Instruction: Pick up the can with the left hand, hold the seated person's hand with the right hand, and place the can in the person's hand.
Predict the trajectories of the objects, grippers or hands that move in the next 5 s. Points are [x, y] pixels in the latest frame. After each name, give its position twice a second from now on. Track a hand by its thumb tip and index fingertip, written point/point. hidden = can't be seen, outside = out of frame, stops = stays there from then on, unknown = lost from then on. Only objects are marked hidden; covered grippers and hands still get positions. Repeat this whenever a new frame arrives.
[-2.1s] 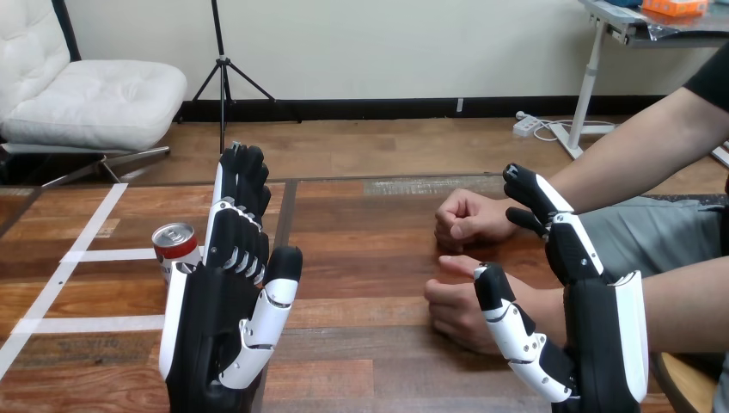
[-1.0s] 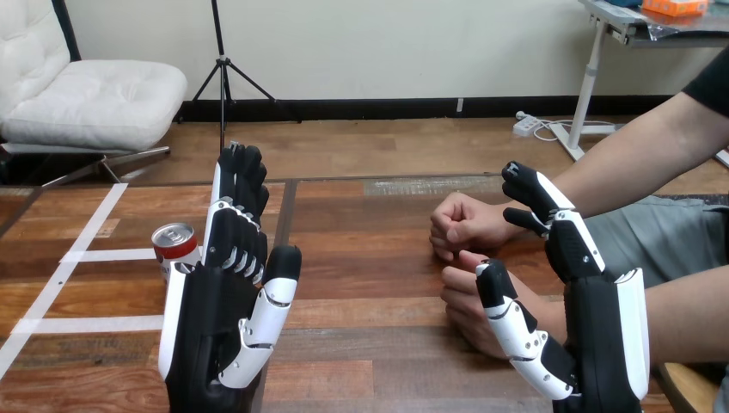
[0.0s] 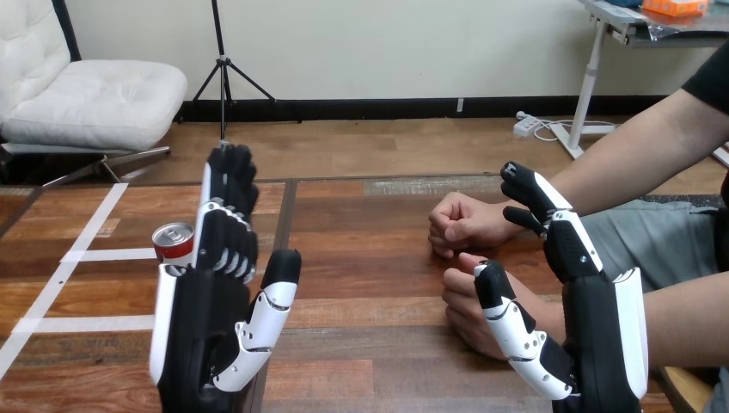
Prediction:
left robot hand: [287, 253]/[227, 146] [285, 256]/[194, 143] [260, 254]/[148, 148] [221, 252]/[97, 160] [203, 254]/[74, 163] [189, 257]/[58, 168] [200, 261]/[82, 179] [215, 256]/[104, 174] [225, 248]/[114, 170] [232, 249]/[121, 179] [234, 254]/[126, 186]

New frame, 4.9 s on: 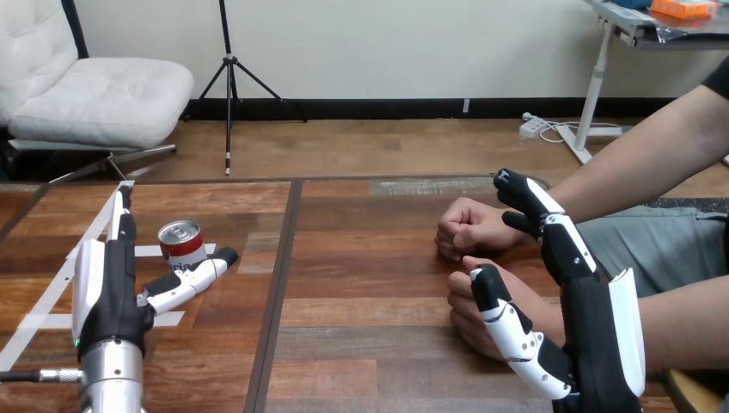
left robot hand: [233, 253]/[125, 185] [234, 256]/[129, 191] [232, 252]/[129, 187] [231, 250]/[132, 182] [234, 246]/[139, 176] [240, 237]/[149, 168] [243, 241]/[156, 177] [241, 245]/[154, 189] [238, 257]/[155, 205] [235, 264]/[156, 216] [233, 262]/[156, 216]

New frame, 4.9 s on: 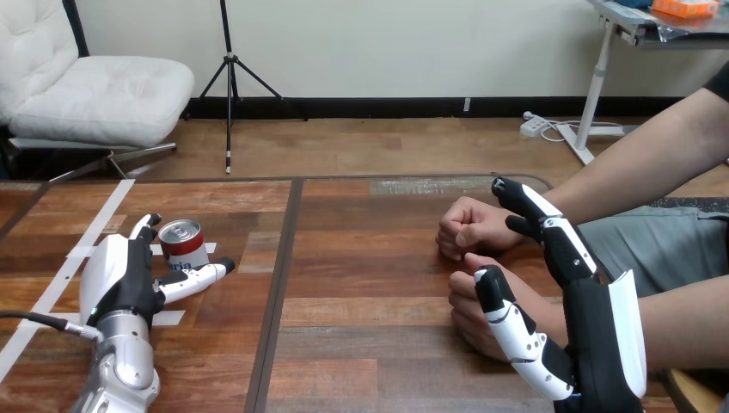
left robot hand: [232, 264]/[156, 217] [233, 258]/[157, 212] [231, 251]/[154, 208] [229, 249]/[150, 208] [227, 247]/[149, 207] [230, 244]/[154, 202] [235, 243]/[161, 199] [240, 244]/[168, 197] [243, 246]/[173, 199] [245, 252]/[174, 204] [241, 255]/[174, 204]

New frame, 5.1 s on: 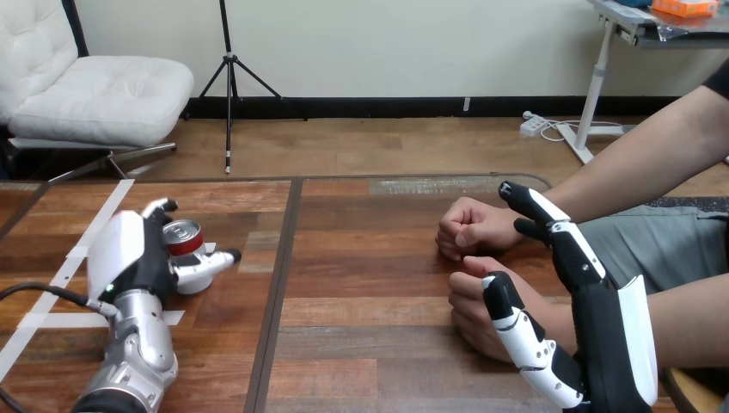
red and white drink can: [186, 258] [193, 262] [204, 266] [210, 268] [212, 268] [212, 268] [211, 268] [209, 266] [220, 263] [221, 267] [222, 270]
left robot hand: [239, 256]/[173, 204] [224, 240]/[180, 200] [220, 233]/[187, 205] [224, 230]/[194, 206] [227, 230]/[198, 206] [226, 230]/[196, 206] [228, 234]/[197, 205] [230, 234]/[190, 196] [252, 255]/[196, 207] [255, 263]/[202, 216] [258, 271]/[207, 225]

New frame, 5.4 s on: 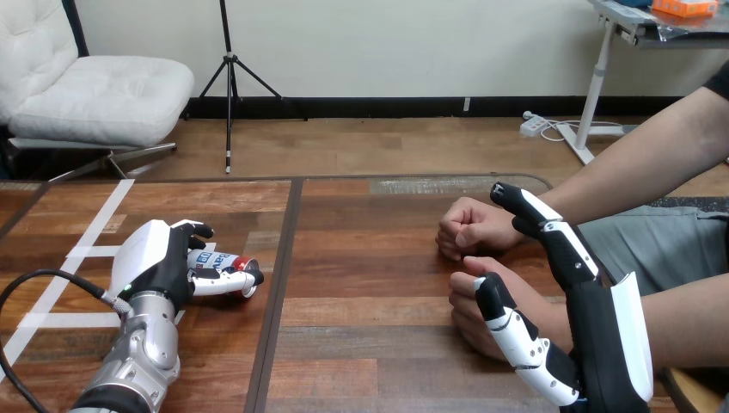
red and white drink can: [222, 273] [227, 273] [232, 274] [237, 275] [238, 282] [239, 289] [238, 293] [237, 294] [239, 290] [242, 283] [244, 280]
left robot hand: [261, 277]/[212, 233] [266, 284]/[223, 231] [271, 290]/[234, 230] [277, 297]/[245, 228] [251, 317]/[239, 237] [224, 338]/[233, 246] [220, 323]/[234, 233] [223, 315]/[239, 223] [233, 309]/[242, 215] [239, 306]/[250, 221] [228, 327]/[252, 249]

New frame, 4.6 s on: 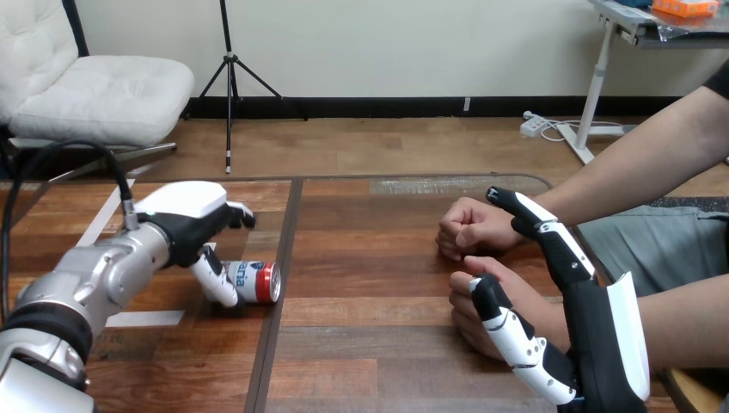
red and white drink can: [243, 282] [245, 280] [246, 281] [247, 283] [248, 285] [249, 285] [250, 285] [250, 284] [251, 283] [277, 278] [298, 275]
left robot hand: [240, 306]/[252, 222] [224, 332]/[252, 256] [225, 332]/[253, 257] [225, 331]/[254, 259] [226, 331]/[255, 260] [229, 326]/[250, 261] [231, 323]/[246, 262] [232, 322]/[245, 261] [232, 322]/[245, 260] [274, 318]/[270, 259] [308, 315]/[289, 258]

